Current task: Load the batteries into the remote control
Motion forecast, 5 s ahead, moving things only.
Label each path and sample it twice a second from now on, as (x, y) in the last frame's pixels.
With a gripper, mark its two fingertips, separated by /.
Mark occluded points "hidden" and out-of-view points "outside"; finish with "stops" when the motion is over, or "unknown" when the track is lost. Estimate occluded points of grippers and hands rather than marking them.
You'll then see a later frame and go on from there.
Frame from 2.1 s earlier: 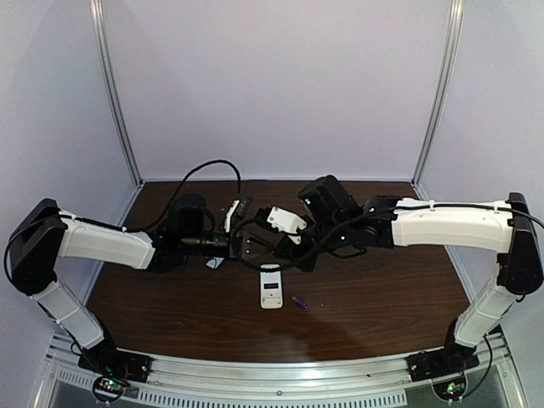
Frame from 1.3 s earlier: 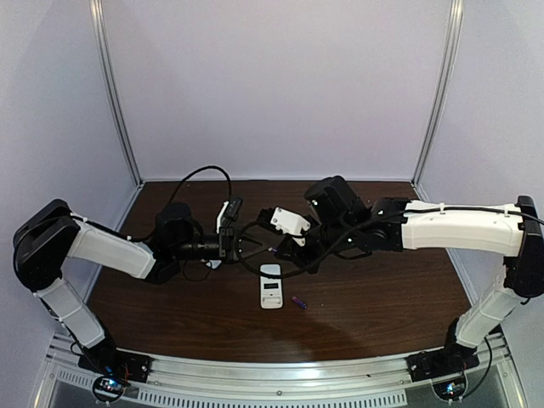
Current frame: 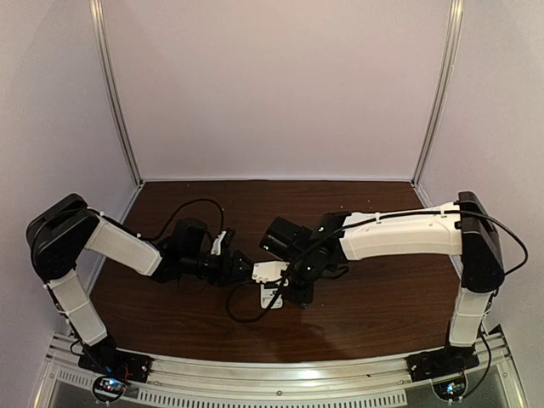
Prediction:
left gripper: (260, 269)/(260, 272) (262, 270)/(262, 274) (263, 271)/(263, 275) (263, 271)/(263, 275) (263, 271)/(263, 275) (262, 272)/(262, 275) (262, 273)/(262, 276) (261, 273)/(261, 277) (262, 265)/(262, 268) (263, 282)/(262, 284) (270, 289)/(269, 292)
right gripper: (282, 295)/(284, 298) (276, 298)/(277, 301) (271, 299)/(273, 303) (270, 299)/(271, 303) (268, 299)/(270, 303) (267, 299)/(269, 303) (265, 296)/(267, 303) (265, 288)/(268, 294) (294, 244)/(297, 248) (277, 243)/(280, 247) (267, 249)/(269, 252)

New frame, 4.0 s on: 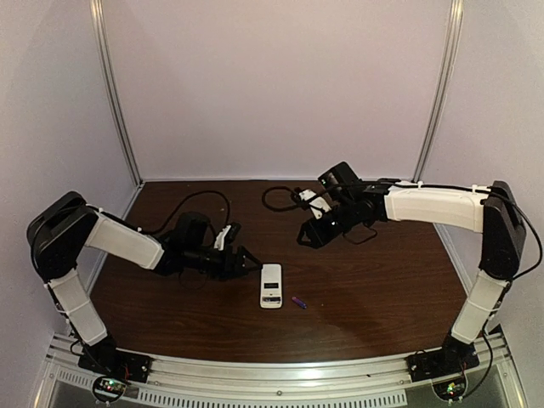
left gripper: (262, 264)/(262, 267) (263, 283)/(262, 285) (271, 289)/(270, 292) (277, 293)/(276, 296) (280, 295)/(278, 298) stops
right gripper: (297, 240)/(299, 244) (276, 244)/(279, 247) (267, 249)/(269, 252) (272, 259)/(275, 262) (274, 261)/(276, 265) stops

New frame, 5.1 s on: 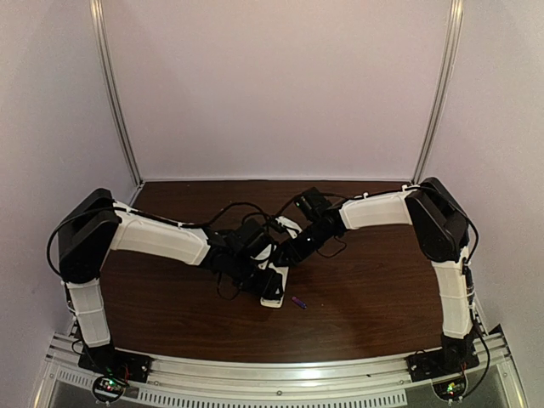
left gripper: (283, 295)/(281, 298) (285, 296)/(283, 298) (286, 297)/(285, 299) (282, 299)/(280, 302) (282, 298)/(280, 301) (282, 298)/(280, 300) (282, 297)/(280, 299) (280, 297)/(278, 300) (285, 296)/(284, 298) (278, 285)/(275, 288) (259, 297)/(258, 300)
right gripper: (275, 263)/(277, 266) (275, 263)/(277, 266) (275, 264)/(277, 267) (277, 265)/(280, 269) (277, 265)/(280, 269) (277, 265)/(280, 269) (277, 265)/(280, 269) (277, 265)/(280, 269) (279, 264)/(281, 268) (297, 232)/(298, 235) (295, 215)/(297, 219)

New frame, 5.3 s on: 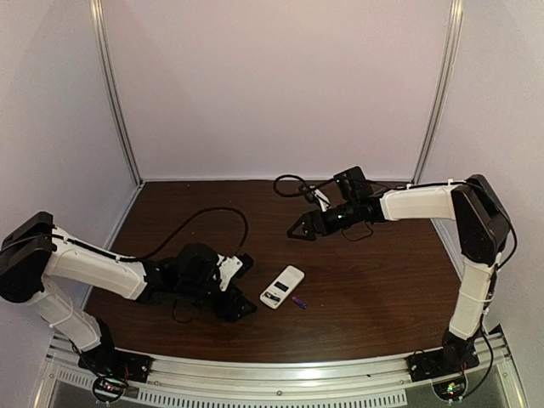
left gripper: (257, 308)/(255, 310) (266, 314)/(264, 317) (276, 312)/(274, 314) (276, 308)/(274, 311) (273, 307)/(272, 309) (275, 302)/(273, 305) (279, 298)/(277, 300) (279, 298)/(277, 300) (278, 297)/(276, 299) (279, 287)/(277, 289) (278, 279)/(277, 281)
right gripper: (286, 233)/(288, 236) (276, 245)/(278, 248) (278, 256)/(280, 260) (283, 263)/(285, 266) (287, 266)/(289, 270) (288, 268)/(290, 272) (287, 269)/(290, 273) (287, 270)/(290, 273) (288, 269)/(291, 272) (295, 258)/(298, 261) (302, 249)/(304, 252)

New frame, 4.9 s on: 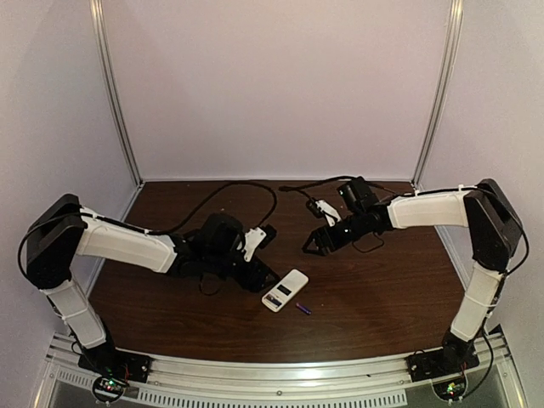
left gripper: (280, 278)/(278, 280) (269, 285)/(268, 287) (259, 292)/(257, 294) (261, 297)/(259, 299) (268, 299)/(266, 301) (275, 300)/(272, 302) (276, 301)/(273, 303) (277, 301)/(275, 304) (278, 301)/(276, 303) (274, 283)/(271, 286) (260, 253)/(258, 256)
right gripper: (302, 248)/(304, 252) (300, 255)/(303, 258) (298, 262)/(301, 265) (296, 268)/(299, 271) (294, 271)/(296, 274) (291, 273)/(294, 277) (291, 275)/(293, 278) (291, 273)/(294, 276) (293, 267)/(296, 270) (303, 258)/(306, 261) (312, 261)/(316, 265)

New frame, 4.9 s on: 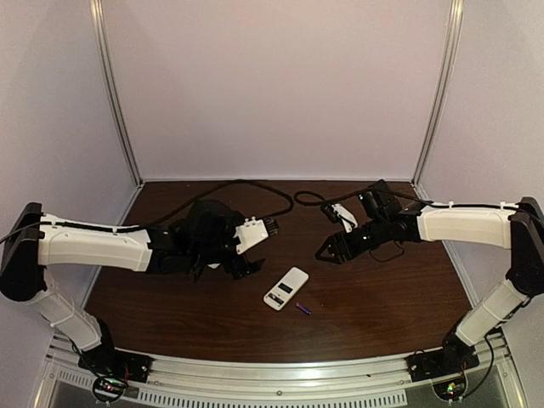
purple battery: (303, 309) (303, 309) (303, 309) hidden hidden (301, 214) (292, 200) (284, 188) (282, 191) stops
left gripper: (265, 258)/(263, 262) (246, 236)/(244, 240) (226, 215)/(225, 218) (224, 214)/(222, 217) (222, 213)/(221, 217) (224, 205)/(223, 209) (259, 203)/(258, 207) (289, 201)/(289, 205) (285, 196)/(289, 204) (282, 195)/(287, 204) (280, 197)/(283, 203)
right gripper: (314, 255)/(317, 258) (306, 279)/(312, 285) (298, 304)/(306, 312) (296, 306)/(303, 313) (300, 308)/(303, 311) (298, 219)/(301, 223) (290, 201)/(292, 204) (282, 188)/(283, 191) (280, 191)/(281, 193) stops

